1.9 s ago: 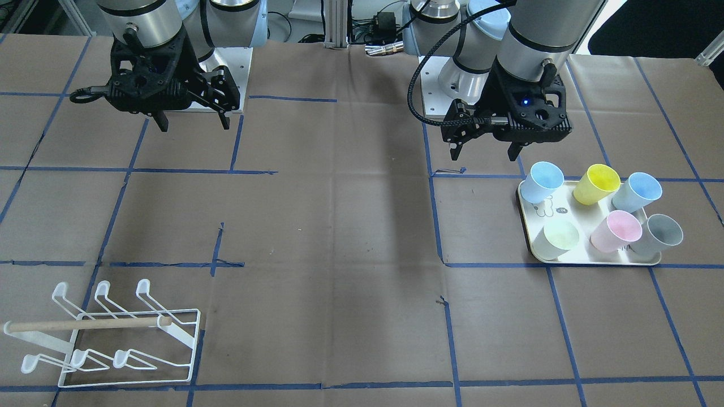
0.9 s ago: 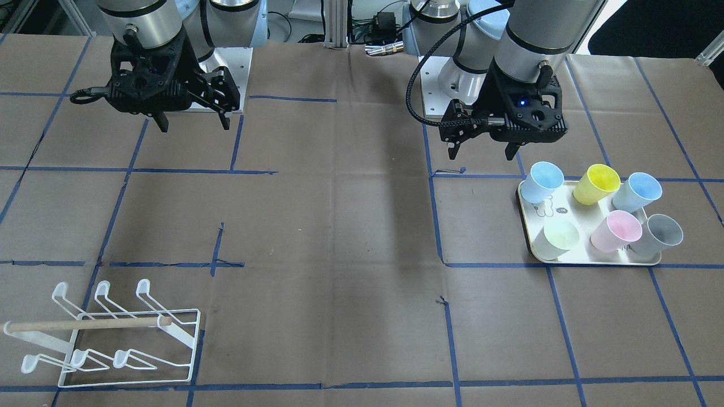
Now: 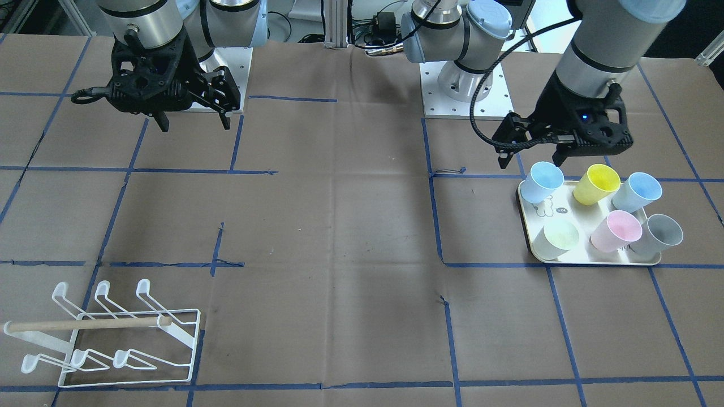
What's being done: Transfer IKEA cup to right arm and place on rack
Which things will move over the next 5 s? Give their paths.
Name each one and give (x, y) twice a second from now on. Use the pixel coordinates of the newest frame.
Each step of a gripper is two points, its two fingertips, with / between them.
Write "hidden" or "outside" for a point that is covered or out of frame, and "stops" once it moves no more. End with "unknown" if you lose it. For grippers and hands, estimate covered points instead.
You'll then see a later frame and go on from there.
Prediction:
white cup: (555, 239) (555, 239) (555, 239) (555, 239) (555, 239) (556, 238) (557, 237) (558, 237) (562, 232) (567, 223) (573, 214)
robot's left gripper: (553, 163)/(504, 164) (604, 167)/(560, 168) (598, 190)/(556, 190) (579, 227)/(538, 226) (566, 240)/(527, 239) (557, 231)/(519, 230) (556, 232)/(523, 231) (548, 232)/(545, 232) (564, 215)/(562, 215) (579, 178)/(577, 177) (572, 179)/(570, 179)
robot's right gripper: (226, 126)/(170, 129) (226, 126)/(171, 128) (226, 127)/(170, 129) (224, 128)/(169, 131) (223, 128)/(167, 130) (223, 128)/(167, 130) (222, 128)/(166, 130) (222, 128)/(166, 130) (223, 127)/(167, 129) (226, 127)/(171, 130) (244, 153)/(190, 160)

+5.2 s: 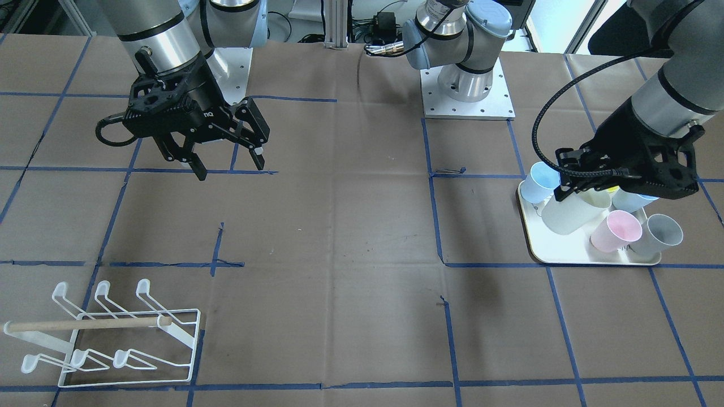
white cup: (575, 210) (504, 245) (442, 268) (404, 261) (366, 254) (342, 249) (339, 246) stops
robot's left gripper: (560, 195)/(558, 195) (501, 239)/(499, 239) (416, 245)/(415, 244) (371, 249)/(370, 247) (338, 239)/(337, 238) (329, 227)/(328, 226) (325, 222)/(324, 221) stops
robot's right gripper: (258, 166)/(206, 175) (293, 176)/(251, 188) (301, 180)/(277, 194) (293, 193)/(289, 204) (276, 215)/(280, 216) (288, 228)/(290, 226) (305, 238)/(301, 236) (312, 236)/(307, 233) (315, 243)/(309, 239) (319, 253)/(313, 248) (330, 261)/(322, 254)

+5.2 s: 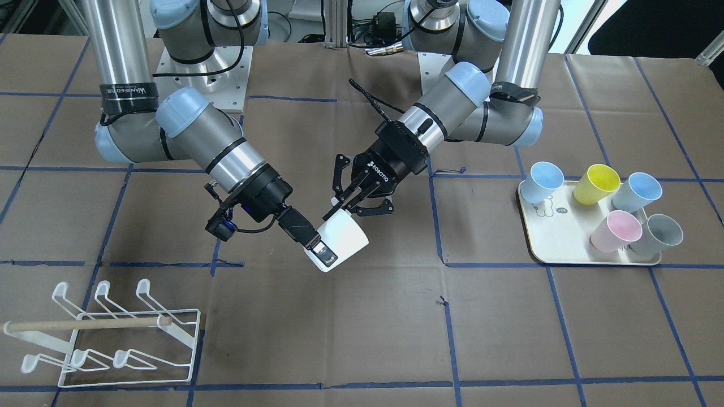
white cup: (336, 242) (336, 242) (336, 242) (335, 241) (335, 241) (316, 250) (289, 264) (258, 279) (193, 299) (127, 318) (89, 335)
robot's left gripper: (325, 222)/(324, 221) (325, 222)/(324, 221) (325, 222)/(324, 220) (325, 222)/(324, 220) (326, 222)/(324, 219) (341, 231)/(315, 204) (372, 229)/(333, 193) (426, 227)/(385, 195) (454, 232)/(410, 206) (477, 209)/(430, 196) (497, 162)/(447, 161)
robot's right gripper: (332, 260)/(324, 253) (340, 256)/(331, 248) (339, 256)/(330, 248) (341, 254)/(333, 247) (341, 255)/(334, 249) (340, 255)/(333, 249) (326, 264)/(321, 258) (267, 295)/(264, 291) (203, 324)/(186, 325) (135, 337)/(96, 340) (98, 343)/(50, 345)

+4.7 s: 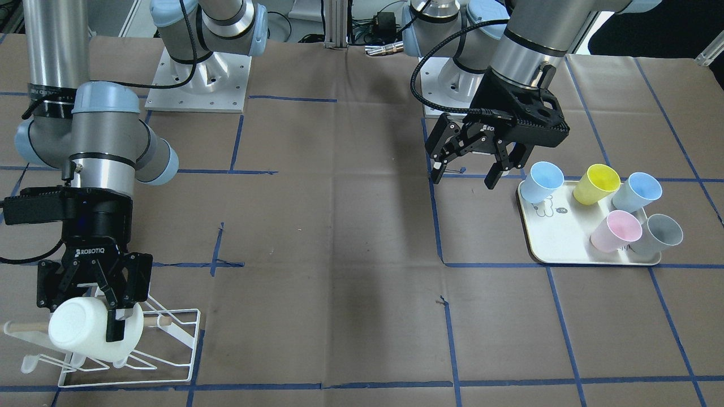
white cup: (95, 328) (83, 341) (77, 351) (89, 354) (101, 357) (118, 366) (125, 367) (129, 366) stops
robot's left gripper: (486, 186)/(436, 181) (505, 150)/(454, 152) (509, 148)/(458, 150) (522, 151)/(471, 149) (559, 154)/(512, 151) (569, 147)/(528, 143) (569, 134)/(532, 131) (561, 149)/(525, 146) (553, 164)/(518, 162) (549, 171)/(515, 169) (545, 176)/(512, 174)
robot's right gripper: (112, 340)/(67, 342) (92, 348)/(43, 350) (93, 366)/(46, 367) (104, 372)/(59, 373) (116, 371)/(73, 372) (128, 367)/(79, 369) (132, 364)/(74, 366) (119, 358)/(58, 361) (100, 333)/(29, 339) (170, 294)/(96, 319) (230, 252)/(169, 290)

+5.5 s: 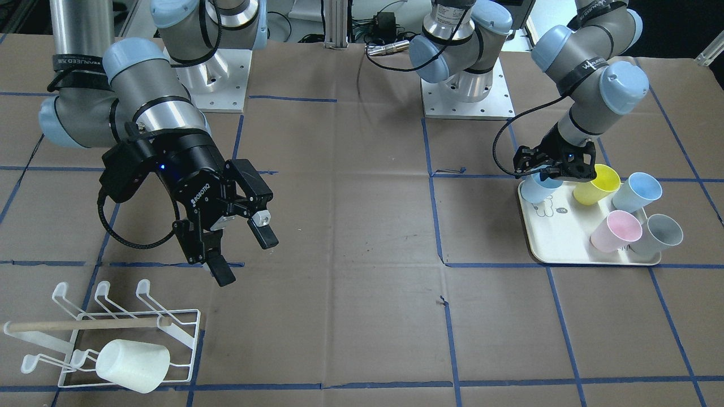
light blue cup: (542, 184) (553, 186) (582, 175) (616, 166) (617, 184) (573, 227) (528, 270) (473, 265) (418, 259) (381, 254) (373, 252)
robot's left gripper: (541, 178)/(515, 175) (534, 179)/(532, 179) (561, 176)/(560, 175) (609, 140)/(608, 140) (604, 177)/(603, 176) (568, 228)/(567, 227) (512, 248)/(510, 247) (454, 232)/(452, 230) (408, 235)/(407, 234) (356, 234)/(355, 233) (343, 229)/(342, 228)
robot's right gripper: (269, 247)/(231, 281) (294, 229)/(274, 252) (300, 218)/(291, 234) (299, 210)/(293, 230) (296, 213)/(298, 228) (295, 217)/(300, 228) (298, 221)/(302, 230) (317, 214)/(318, 221) (312, 220)/(314, 227) (313, 239)/(313, 241) (314, 244)/(313, 245)

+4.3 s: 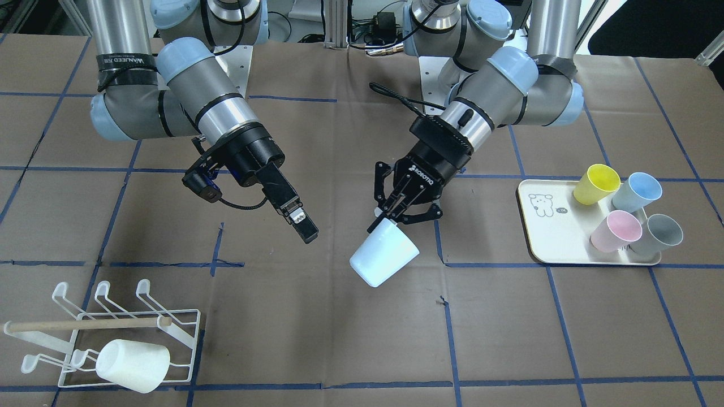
light blue cup: (384, 254) (376, 253) (369, 251) (362, 250) stops
robot's left gripper: (374, 235)/(373, 234) (345, 231)/(344, 230) (345, 229)/(343, 228) (349, 230)/(348, 229) (348, 230)/(347, 229) (346, 230)/(345, 228) (346, 230)/(345, 229) (346, 230)/(345, 229) (347, 230)/(345, 229) (347, 230)/(345, 228) (354, 234)/(339, 221)
robot's right gripper: (311, 234)/(312, 238) (314, 243)/(313, 244) (315, 251)/(313, 250) (323, 250)/(320, 249) (334, 249)/(330, 247) (343, 256)/(339, 251) (345, 261)/(342, 255) (350, 263)/(346, 256) (352, 263)/(348, 256) (357, 263)/(353, 258) (359, 261)/(355, 257)

